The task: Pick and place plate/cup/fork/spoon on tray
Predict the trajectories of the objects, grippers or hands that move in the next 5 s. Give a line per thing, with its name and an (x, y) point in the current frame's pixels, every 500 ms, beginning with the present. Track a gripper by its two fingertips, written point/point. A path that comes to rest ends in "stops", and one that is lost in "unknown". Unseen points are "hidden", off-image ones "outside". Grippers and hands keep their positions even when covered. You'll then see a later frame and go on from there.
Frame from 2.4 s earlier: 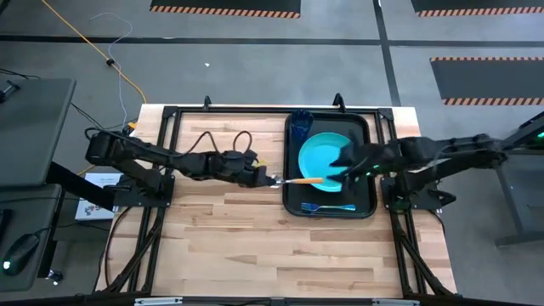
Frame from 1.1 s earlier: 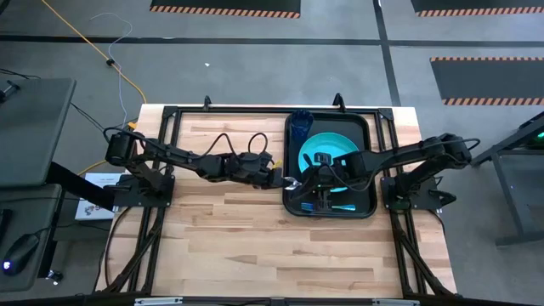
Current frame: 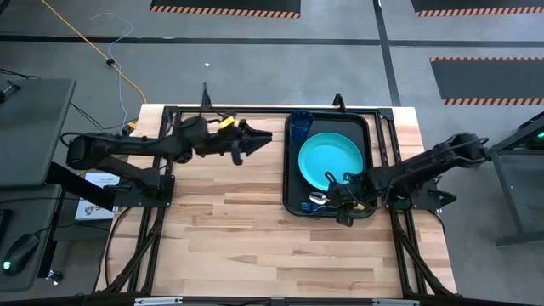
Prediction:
robot's right gripper: (336, 208)/(337, 206) (329, 204)/(329, 202) (329, 200)/(330, 199) (329, 203)/(330, 198) (329, 203)/(330, 198) (333, 203)/(333, 197) (335, 200)/(335, 195) (338, 196)/(338, 191) (323, 198)/(324, 196) (320, 195)/(320, 195) (327, 194)/(327, 194)

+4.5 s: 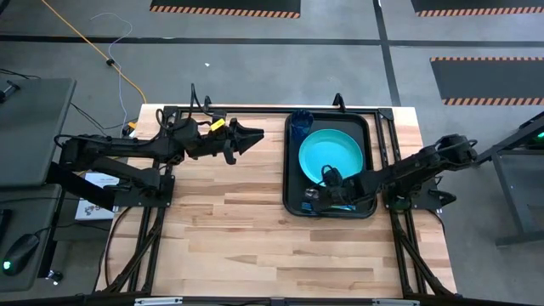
robot's left gripper: (264, 132)/(264, 135) (264, 132)/(264, 135) (264, 131)/(264, 135) (264, 132)/(263, 136) (254, 138)/(254, 142) (238, 146)/(238, 146) (213, 136)/(213, 136) (212, 137)/(212, 137) (213, 138)/(213, 138) (214, 136)/(214, 136) (212, 131)/(212, 131)
robot's right gripper: (321, 195)/(321, 195) (327, 194)/(327, 194) (324, 196)/(324, 196) (321, 196)/(321, 196) (324, 196)/(324, 196) (332, 187)/(332, 187) (334, 184)/(334, 184) (333, 180)/(333, 180) (332, 177)/(332, 177) (331, 173)/(331, 173) (335, 168)/(335, 168)

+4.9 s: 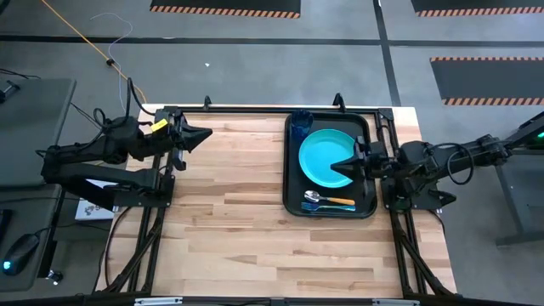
robot's left gripper: (212, 131)/(212, 131) (213, 133)/(213, 133) (213, 133)/(213, 133) (213, 133)/(213, 133) (213, 133)/(213, 133) (213, 133)/(213, 133) (213, 133)/(213, 133) (213, 133)/(213, 133) (213, 133)/(213, 133) (210, 136)/(210, 136) (208, 150)/(208, 150)
robot's right gripper: (333, 168)/(333, 168) (325, 152)/(325, 152) (342, 132)/(342, 132) (342, 153)/(342, 153) stops

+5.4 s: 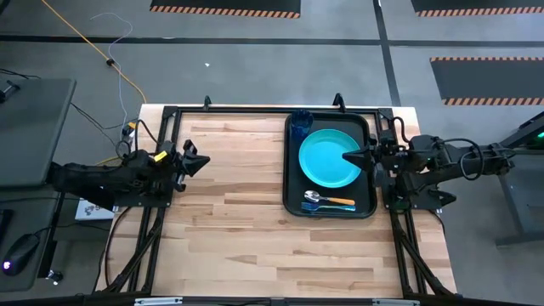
robot's left gripper: (210, 160)/(210, 160) (214, 177)/(214, 177) (214, 182)/(214, 182) stops
robot's right gripper: (344, 157)/(344, 157) (344, 157)/(344, 157) (344, 157)/(344, 157) (360, 164)/(360, 164) (364, 174)/(364, 174) (352, 175)/(352, 175) (342, 170)/(342, 170) stops

